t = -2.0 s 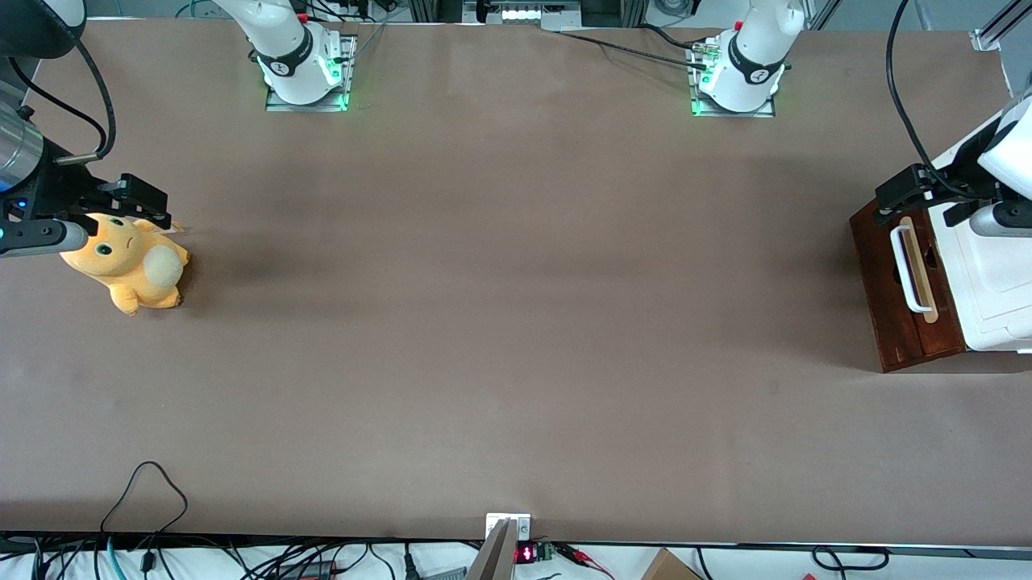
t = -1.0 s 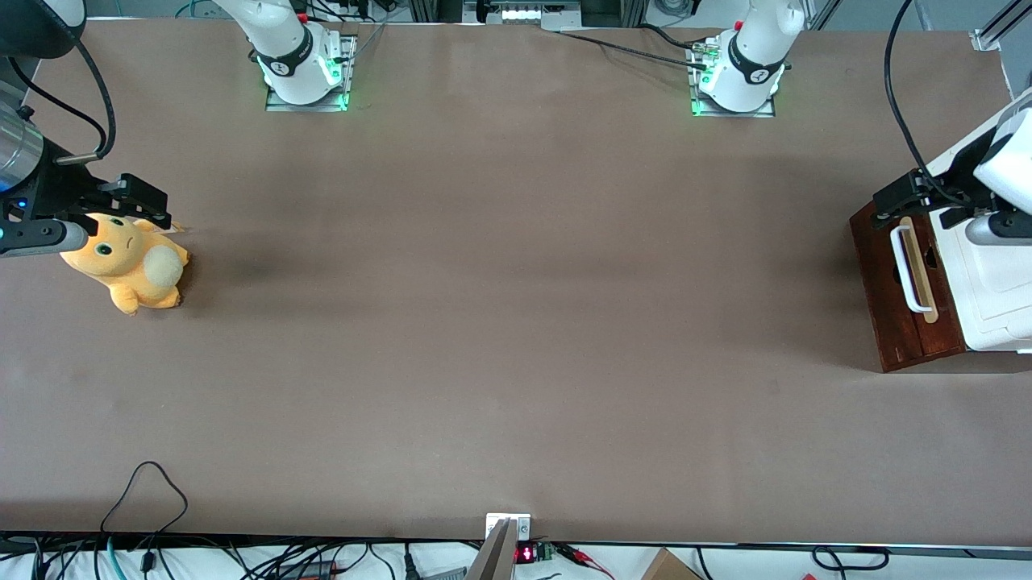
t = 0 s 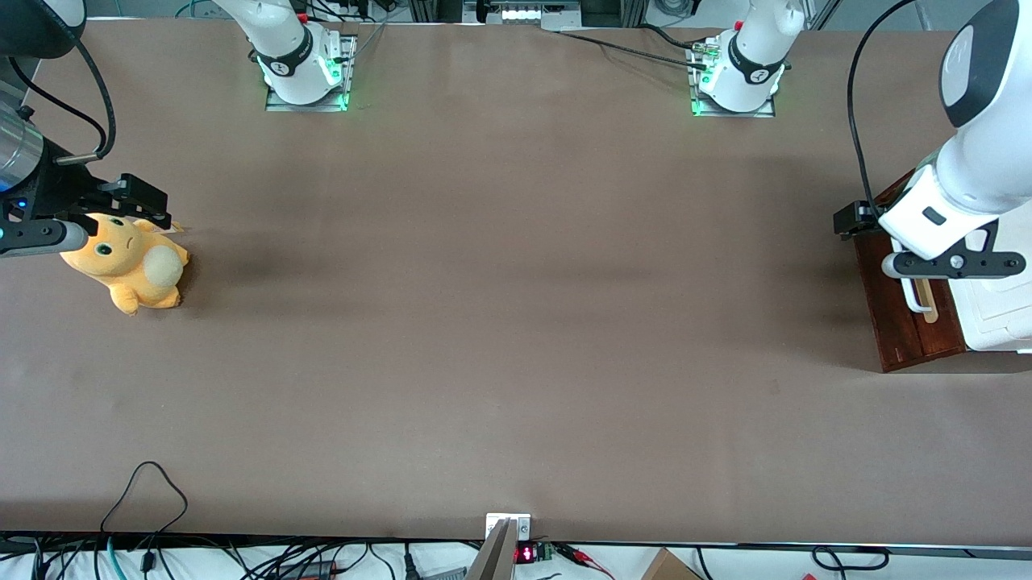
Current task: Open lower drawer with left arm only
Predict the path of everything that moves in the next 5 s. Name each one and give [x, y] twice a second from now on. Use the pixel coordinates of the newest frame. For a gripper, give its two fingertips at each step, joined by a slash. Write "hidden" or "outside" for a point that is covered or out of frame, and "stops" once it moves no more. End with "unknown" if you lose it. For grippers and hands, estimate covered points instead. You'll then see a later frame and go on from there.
gripper: [846, 235]/[914, 234] [815, 257]/[880, 253] [812, 262]/[866, 260] [825, 260]/[869, 259] [829, 260]/[868, 260] [845, 253]/[880, 252] [852, 257]/[884, 253] [854, 267]/[886, 262] [860, 271]/[894, 264] [867, 270]/[902, 262] [875, 268]/[911, 260]

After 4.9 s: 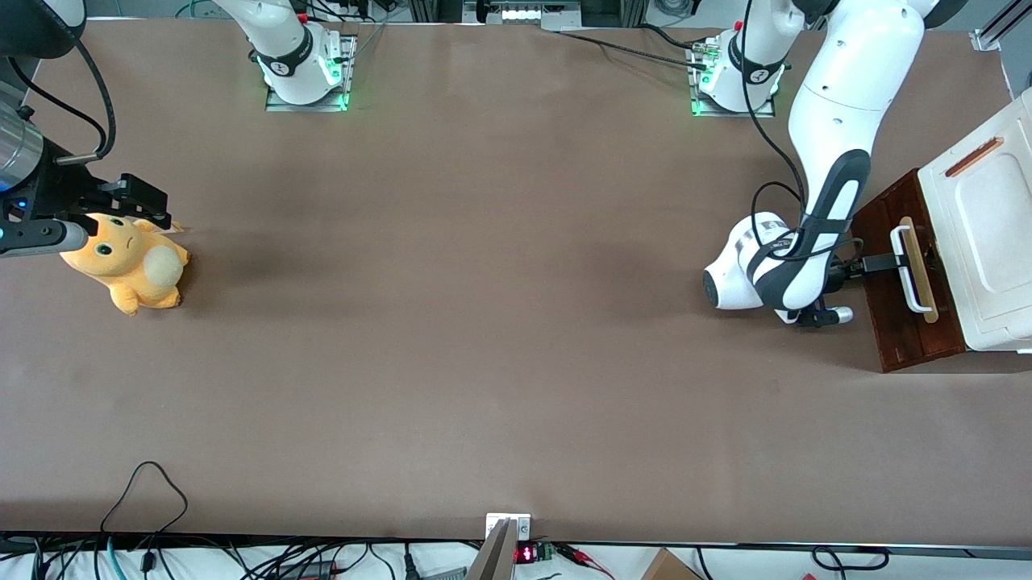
gripper: [874, 268]/[909, 260] [880, 270]/[915, 262] [882, 271]/[916, 263] [896, 270]/[931, 262] [899, 269]/[929, 263] [903, 269]/[924, 264] [906, 267]/[922, 264] stops

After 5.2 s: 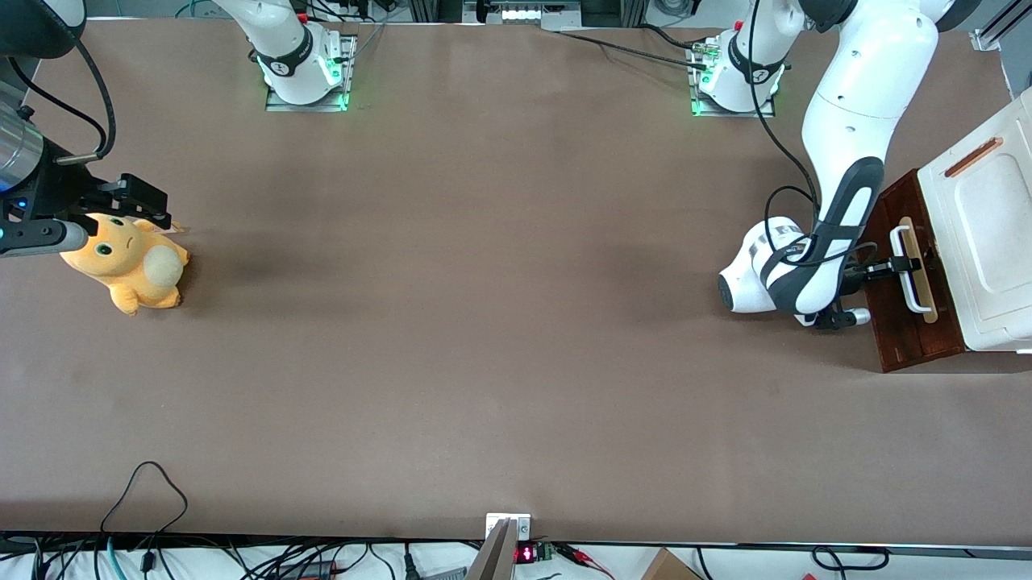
wooden drawer with white handle: [964, 269] [961, 269] [957, 269] [949, 269] [942, 267] [935, 267] [928, 267] [922, 267] stops
gripper: [913, 265]/[922, 263] [911, 266]/[920, 264] [907, 266]/[915, 264] [899, 267]/[906, 264] [890, 266]/[896, 264] [883, 266]/[889, 263] [877, 266]/[883, 263] [869, 265]/[875, 263] [866, 265]/[872, 263] stops

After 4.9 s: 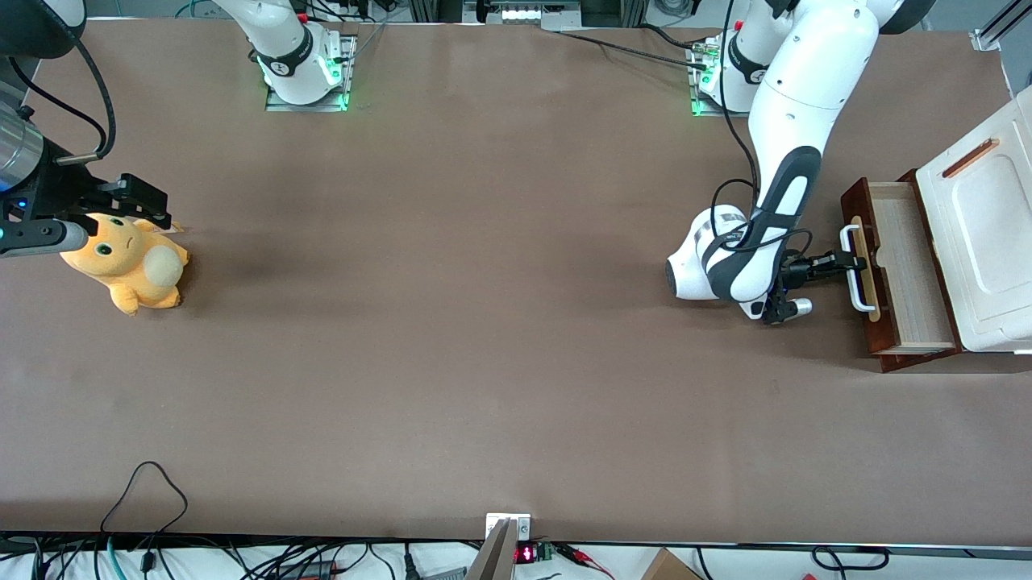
gripper: [861, 265]/[867, 263] [857, 265]/[862, 263] [852, 261]/[858, 258] [823, 257]/[847, 247] [818, 255]/[848, 245] [813, 263]/[858, 256] [800, 263]/[854, 257] [811, 270]/[872, 261] [833, 266]/[892, 253] [832, 285]/[892, 275] [835, 275]/[898, 273]

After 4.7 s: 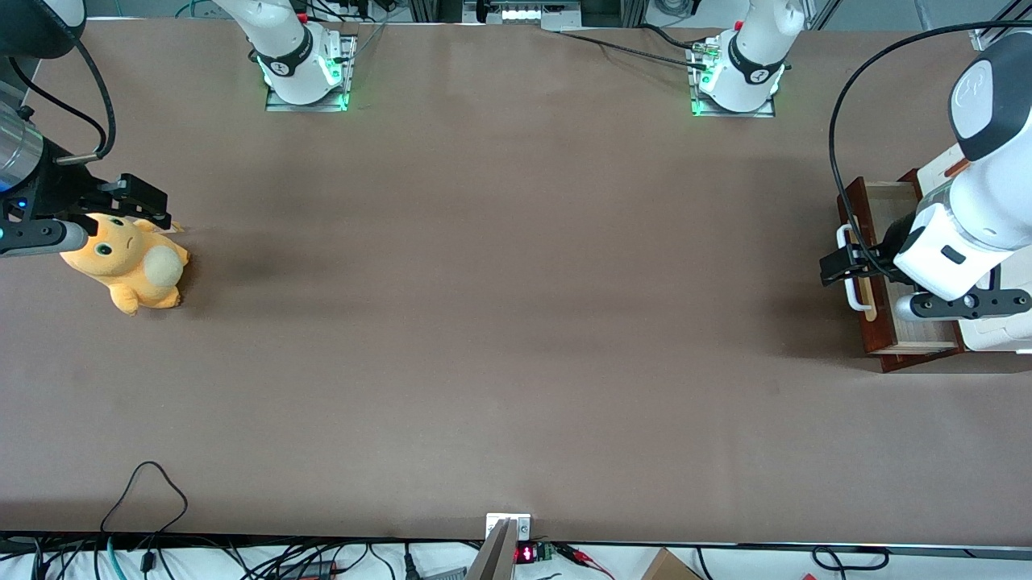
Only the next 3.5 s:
gripper: [825, 281]/[887, 277] [838, 259]/[903, 260] [865, 250]/[928, 254] [847, 250]/[910, 252] [843, 242]/[904, 246] [855, 229]/[918, 231] stops

